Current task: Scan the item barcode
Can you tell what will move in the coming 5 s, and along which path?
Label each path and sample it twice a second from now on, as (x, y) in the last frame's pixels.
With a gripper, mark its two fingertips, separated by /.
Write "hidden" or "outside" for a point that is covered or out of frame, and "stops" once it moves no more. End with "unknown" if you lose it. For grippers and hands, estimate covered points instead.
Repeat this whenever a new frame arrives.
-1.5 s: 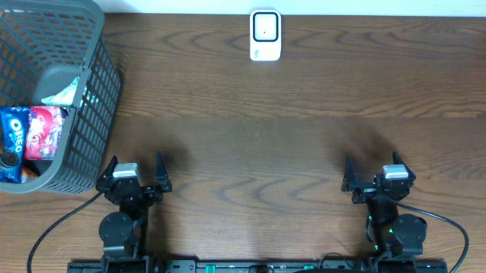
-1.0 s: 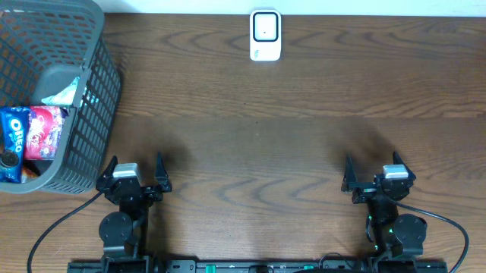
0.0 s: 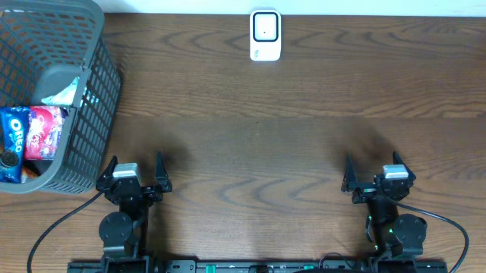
robot's left gripper: (117, 158)/(157, 153) (117, 158)/(157, 153) (117, 158)/(157, 153) (135, 156)/(167, 151) (114, 138)/(151, 144) (128, 115)/(166, 115) (100, 111)/(147, 101) (54, 74)/(105, 57) outside/(17, 42) outside/(25, 70) outside/(23, 68)

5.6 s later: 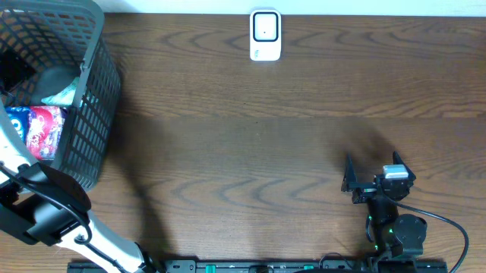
pink and purple packet: (44, 133) (44, 133) (44, 133) (44, 133) (23, 50) (150, 41) (236, 92) (286, 114) stops
blue Oreo pack: (13, 144) hidden hidden hidden (37, 145) hidden (37, 145) stops
robot's left gripper: outside/(22, 77) (35, 122)/(65, 106) (43, 142)/(71, 131) (50, 133)/(53, 132) (17, 57)/(19, 55) (146, 48)/(148, 47) (252, 93)/(256, 93) (249, 100)/(280, 100) (188, 86)/(229, 82) (163, 95)/(204, 88) (162, 97)/(203, 90)

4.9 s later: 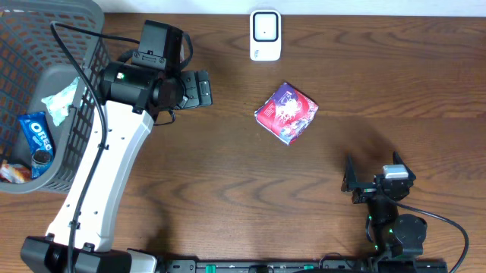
blue Oreo pack: (37, 145) (37, 145) (37, 145) (37, 145) (37, 145) (37, 145) (37, 145) (37, 145) (39, 145) hidden (42, 59)
robot's left gripper: (162, 97)/(203, 90) (161, 98)/(203, 91) (162, 98)/(203, 91) (117, 81)/(157, 66) outside/(8, 63) outside/(28, 103) (20, 143)/(56, 121) (36, 147)/(68, 131) (38, 153)/(61, 141) (52, 155)/(54, 154) (21, 81)/(22, 80)

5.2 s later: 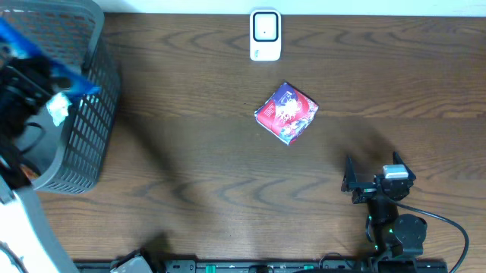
pink and purple packet: (286, 114) (286, 114) (286, 114) (289, 114) (303, 113) (313, 113) (323, 113) (335, 111) (338, 109) stops
blue Oreo pack: (42, 59) (167, 65) (231, 89) (247, 107) (270, 121) (282, 118) (294, 115) (308, 104) (296, 101) (297, 102) (303, 107)
robot's left gripper: (43, 64)/(44, 62) (177, 69)/(179, 69) (224, 88)/(226, 88) (247, 103)/(249, 103) (285, 114)/(286, 114) (292, 108)/(294, 107) (289, 104)/(290, 104) (314, 101)/(315, 101) (300, 103)/(301, 102) stops

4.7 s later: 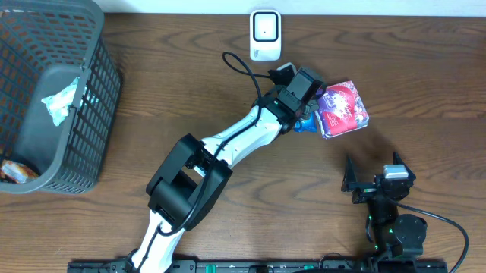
blue Oreo pack: (304, 102) (302, 111) (313, 110) stops
robot's left gripper: (303, 96)/(305, 95) (305, 107)/(306, 106) (330, 108)/(334, 107) (302, 104)/(305, 104) (184, 47)/(222, 43) (27, 34)/(69, 8) outside/(35, 9) (26, 76)/(46, 62) (36, 66)/(38, 65) (58, 81)/(59, 80) (75, 77)/(76, 76)

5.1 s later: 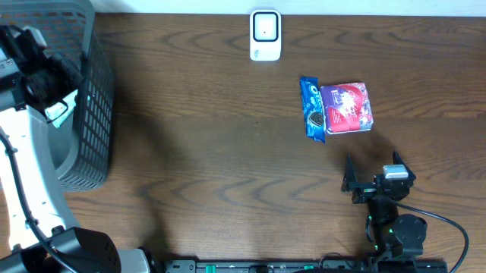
robot's left gripper: (74, 73)/(76, 72) (75, 63)/(76, 62) (82, 55)/(83, 55) (89, 50)/(90, 49) (38, 61)/(53, 50) (35, 80)/(55, 72) (61, 96)/(81, 92) (70, 100)/(89, 98) (78, 101)/(81, 100) (61, 80)/(62, 80) outside/(32, 35)

